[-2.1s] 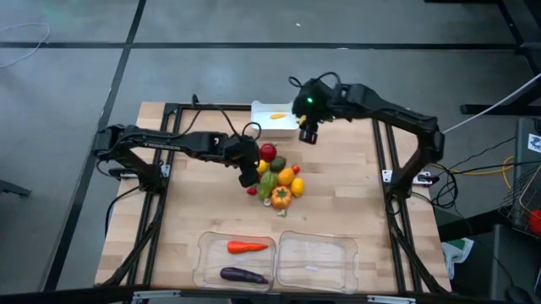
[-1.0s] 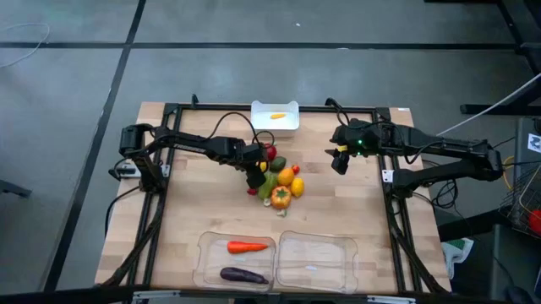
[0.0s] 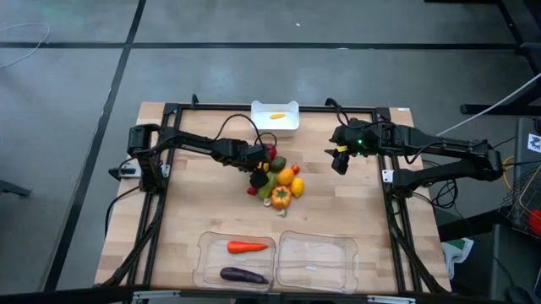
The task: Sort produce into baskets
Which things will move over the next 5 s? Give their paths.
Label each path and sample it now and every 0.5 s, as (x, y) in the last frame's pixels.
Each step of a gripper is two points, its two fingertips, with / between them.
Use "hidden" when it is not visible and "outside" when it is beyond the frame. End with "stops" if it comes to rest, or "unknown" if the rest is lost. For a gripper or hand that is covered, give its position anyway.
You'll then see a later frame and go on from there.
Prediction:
yellow lemon: (262, 166) (263, 165) (268, 157) (275, 179) (284, 209) (292, 238) (305, 256) (320, 272) (321, 267) (323, 263) (325, 259)
robot's left gripper: (255, 162)/(262, 172) (256, 162)/(261, 170) (262, 155)/(266, 163) (286, 183)/(288, 192) (298, 225)/(297, 236) (294, 242)/(292, 253) (293, 233)/(292, 246) (294, 229)/(293, 246) (292, 210)/(292, 226) (276, 188)/(277, 204) (274, 182)/(275, 197)
robot's right gripper: (325, 150)/(330, 141) (326, 150)/(330, 141) (326, 150)/(330, 141) (326, 150)/(330, 141) (326, 150)/(330, 141) (326, 150)/(330, 141) (326, 150)/(330, 141) (326, 150)/(330, 141) (315, 164)/(316, 153) (303, 179)/(299, 169) (298, 177)/(294, 168)

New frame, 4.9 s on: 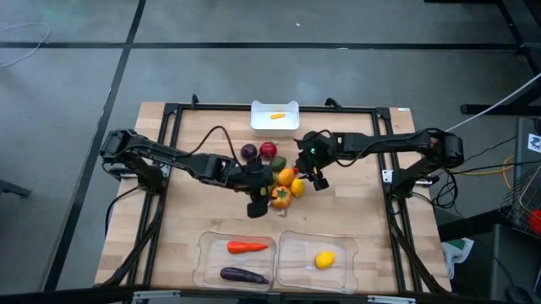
yellow lemon: (297, 187) (297, 187) (297, 187) (297, 187) (298, 191) (307, 201) (313, 207) (316, 208) stops
robot's right gripper: (298, 178)/(295, 168) (299, 185)/(293, 176) (302, 189)/(295, 181) (301, 187)/(295, 179) (299, 181)/(294, 173) (298, 182)/(293, 174) (299, 183)/(293, 175) (306, 193)/(299, 185) (308, 196)/(304, 187) (319, 213)/(314, 198) (322, 215)/(316, 198)

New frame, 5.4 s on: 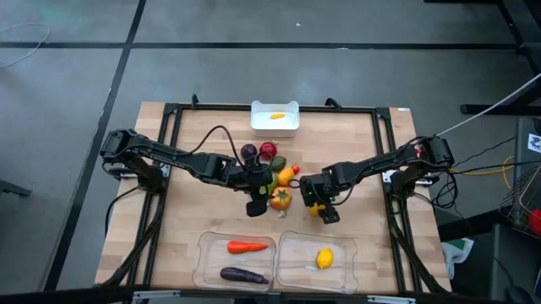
yellow lemon: (317, 209) (315, 209) (313, 210) (318, 226) (327, 249) hidden hidden hidden hidden hidden (320, 269)
robot's left gripper: (272, 181)/(274, 197) (272, 181)/(274, 197) (272, 181)/(274, 197) (272, 181)/(274, 197) (272, 181)/(274, 197) (272, 181)/(274, 197) (272, 181)/(274, 197) (272, 181)/(274, 197) (272, 181)/(274, 197) (272, 181)/(274, 196) (272, 173)/(281, 183)
robot's right gripper: (318, 215)/(314, 202) (317, 212)/(314, 202) (315, 209)/(311, 198) (319, 234)/(316, 222) (333, 259)/(330, 246) (334, 266)/(330, 253) (333, 265)/(329, 253) (327, 259)/(326, 246) (326, 259)/(326, 246) (326, 262)/(326, 244) (327, 263)/(326, 244)

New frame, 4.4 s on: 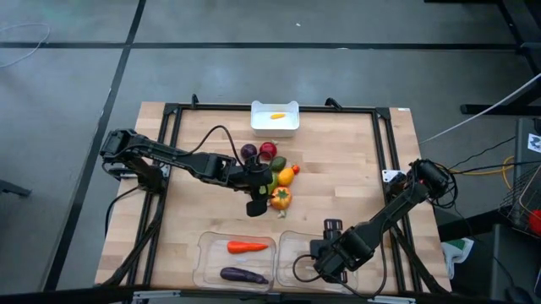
robot's left gripper: (272, 181)/(274, 196) (272, 173)/(281, 183) (272, 172)/(280, 183) (272, 172)/(280, 183) (272, 172)/(281, 183) (272, 170)/(281, 182) (272, 170)/(281, 180) (252, 184)/(256, 198) (249, 185)/(252, 198) (249, 186)/(253, 198) (253, 189)/(256, 199)
robot's right gripper: (326, 261)/(326, 245) (326, 263)/(326, 244) (327, 263)/(325, 244) (327, 249)/(323, 231) (336, 215)/(329, 198) (335, 185)/(331, 167) (321, 172)/(322, 155) (307, 166)/(310, 150) (300, 167)/(303, 151) stops

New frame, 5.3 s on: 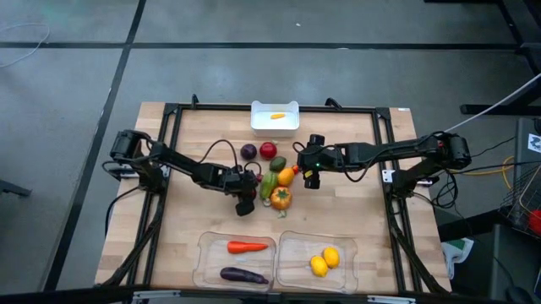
small red radish: (252, 191) (255, 176) (261, 124) (261, 117) stops
robot's left gripper: (253, 191)/(255, 196) (257, 175)/(259, 180) (265, 116)/(269, 120) (262, 118)/(267, 121) (258, 119)/(263, 121) stops
robot's right gripper: (298, 168)/(300, 152) (300, 159)/(303, 143) (297, 161)/(300, 146) (296, 165)/(299, 150) (296, 165)/(298, 151) (296, 166)/(298, 152) (295, 171)/(296, 156) (297, 176)/(295, 161) (295, 174)/(293, 163) (296, 172)/(295, 165) (303, 171)/(303, 164)

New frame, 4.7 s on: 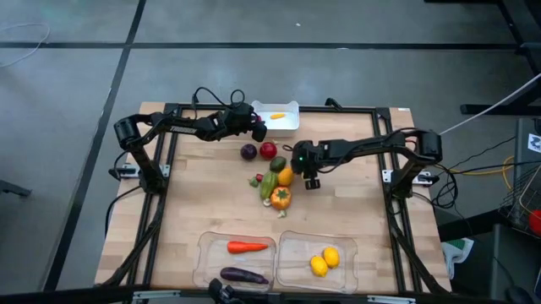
red strawberry: hidden hidden hidden hidden (317, 234) hidden hidden (302, 249) (292, 259) (297, 264) (300, 266)
robot's left gripper: (257, 118)/(265, 123) (257, 118)/(265, 123) (257, 118)/(265, 123) (257, 119)/(265, 123) (257, 119)/(265, 123) (257, 118)/(265, 123) (257, 118)/(265, 124) (257, 118)/(264, 124) (255, 131)/(259, 141) (250, 164)/(250, 174) (253, 176)/(253, 187)
robot's right gripper: (299, 172)/(299, 165) (302, 181)/(301, 174) (306, 209)/(304, 201) (320, 235)/(318, 227) (320, 236)/(319, 228) (325, 250)/(325, 242) (331, 258)/(331, 249) (331, 260)/(331, 246) (327, 255)/(327, 241) stops

